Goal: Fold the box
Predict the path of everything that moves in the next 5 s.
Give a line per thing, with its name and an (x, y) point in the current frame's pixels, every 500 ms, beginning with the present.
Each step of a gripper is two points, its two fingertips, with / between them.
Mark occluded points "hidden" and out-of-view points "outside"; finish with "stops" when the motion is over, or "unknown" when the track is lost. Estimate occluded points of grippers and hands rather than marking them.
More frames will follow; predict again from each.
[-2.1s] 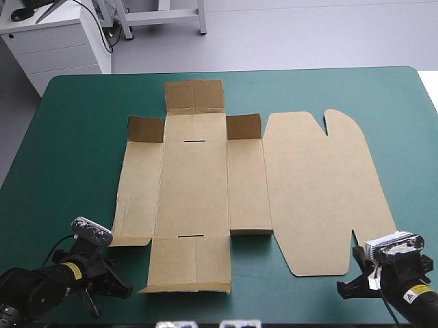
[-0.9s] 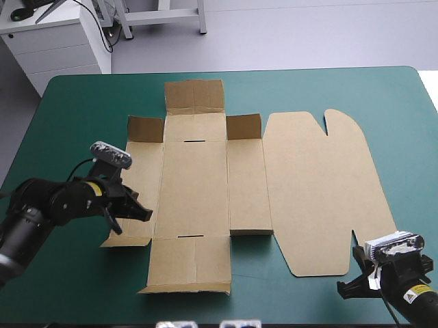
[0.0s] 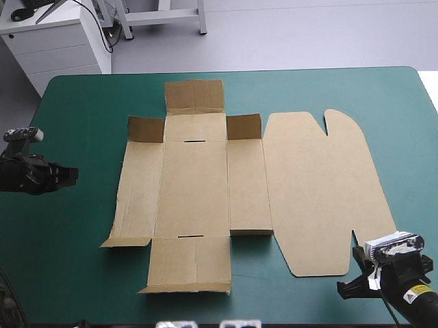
left gripper: (77, 178)/(77, 172) (98, 206)/(93, 210) (112, 204)/(102, 213) (122, 198)/(113, 207) (135, 199)/(126, 206) (135, 199)/(130, 203) (135, 195)/(133, 197) (135, 185)/(133, 187) (135, 190)/(130, 195) (118, 201)/(99, 209) (111, 206)/(90, 214)

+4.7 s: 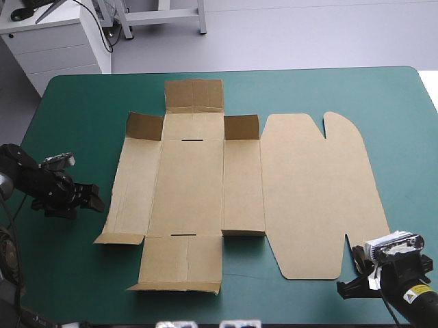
brown cardboard box: (242, 189) (242, 189) (242, 189) (242, 189) (243, 189) (251, 186) (268, 180) (283, 179) (282, 197) (275, 212) (268, 222)
left gripper: (104, 208)/(77, 216) (117, 204)/(100, 213) (128, 200)/(120, 211) (134, 204)/(128, 211) (140, 208)/(137, 212) (149, 199)/(147, 201) (164, 172)/(162, 173) (179, 148)/(176, 147) (195, 141)/(193, 138) (212, 140)/(211, 135) (219, 142)/(219, 137)

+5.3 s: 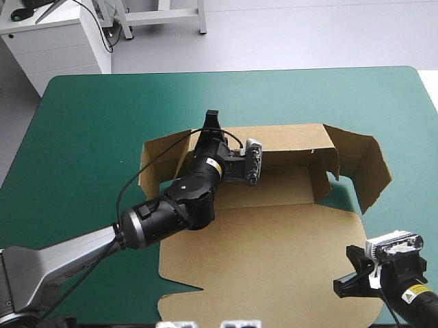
brown cardboard box: (264, 223) (263, 226) (256, 222) (256, 221) (255, 220) (252, 221) stops
left gripper: (213, 148)/(213, 142) (214, 153)/(214, 147) (203, 154)/(203, 148) (201, 154)/(201, 148) stops
right gripper: (336, 286)/(349, 250) (337, 280)/(347, 240) (341, 223)/(355, 194) (332, 137)/(346, 126) (317, 109)/(332, 115) (314, 123)/(327, 133) (314, 140)/(326, 147) (313, 164)/(321, 161) (312, 189)/(313, 174) (311, 213)/(306, 187) (305, 204)/(292, 183)

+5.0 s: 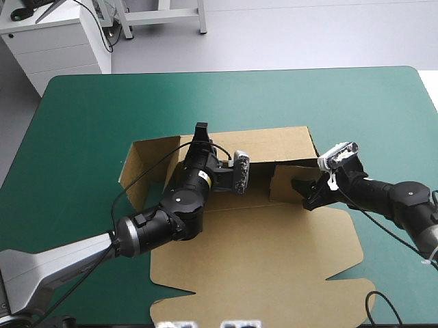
brown cardboard box: (250, 223) (251, 222) (254, 222) (259, 223) (266, 219) (267, 219) stops
left gripper: (200, 156)/(200, 150) (202, 160)/(204, 142) (209, 173)/(209, 139) (218, 191)/(215, 138) (231, 213)/(227, 142) (220, 212)/(204, 127) (180, 170)/(158, 115) (125, 143)/(116, 120) (100, 145)/(88, 131) (97, 143)/(83, 129) (98, 140)/(85, 124)
right gripper: (305, 204)/(292, 183) (306, 201)/(301, 176) (306, 197)/(306, 172) (307, 191)/(310, 169) (310, 186)/(317, 166) (311, 185)/(318, 166) (311, 185)/(318, 166) (311, 185)/(319, 166) (314, 184)/(321, 165) (318, 173)/(326, 162) (313, 137)/(325, 147)

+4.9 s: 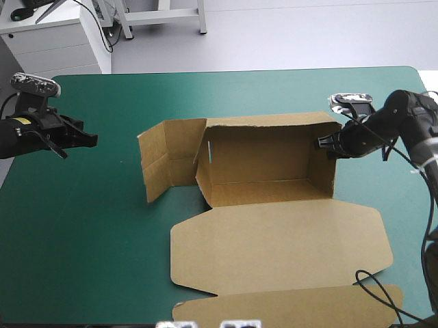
brown cardboard box: (269, 219) (268, 207) (267, 204) (267, 204) (266, 205) (271, 195) (280, 178) (297, 156) (299, 153) (291, 159) (297, 171)
left gripper: (97, 140)/(83, 124) (99, 140)/(88, 124) (100, 143)/(89, 127) (101, 144)/(90, 129) (102, 147)/(91, 132) (102, 150)/(91, 136) (100, 152)/(89, 137) (99, 151)/(87, 136) (114, 144)/(109, 131) (150, 145)/(146, 137) (178, 142)/(176, 136)
right gripper: (316, 143)/(328, 154) (306, 118)/(319, 130) (302, 132)/(325, 133) (300, 143)/(323, 139) (304, 146)/(318, 143) (316, 133)/(322, 133) (330, 113)/(336, 113) (378, 110)/(386, 109) (393, 114)/(402, 113) (385, 118)/(394, 117) (378, 124)/(387, 122)

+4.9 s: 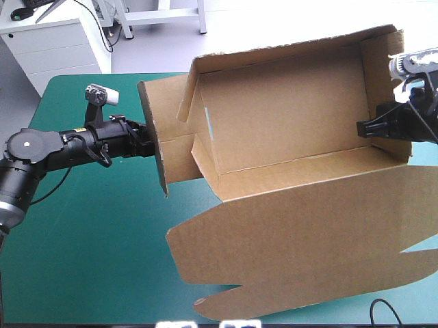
brown cardboard box: (296, 171) (299, 171) (300, 169) (300, 169) (299, 162) (299, 154) (293, 148) (275, 152) (258, 156) (246, 168) (242, 200)
left gripper: (177, 143)/(174, 137) (186, 133)/(186, 128) (190, 119)/(189, 112) (206, 132)/(204, 118) (211, 137)/(214, 121) (225, 122)/(214, 107) (231, 107)/(211, 100) (210, 107)/(195, 103) (190, 107)/(180, 106) (183, 116)/(177, 116) (186, 134)/(181, 134)
right gripper: (378, 124)/(387, 122) (378, 124)/(387, 122) (377, 124)/(386, 122) (376, 122)/(384, 120) (376, 118)/(385, 116) (375, 112)/(384, 110) (367, 106)/(376, 105) (345, 108)/(353, 107) (323, 110)/(331, 109) (305, 118)/(312, 118) (291, 136)/(297, 136)

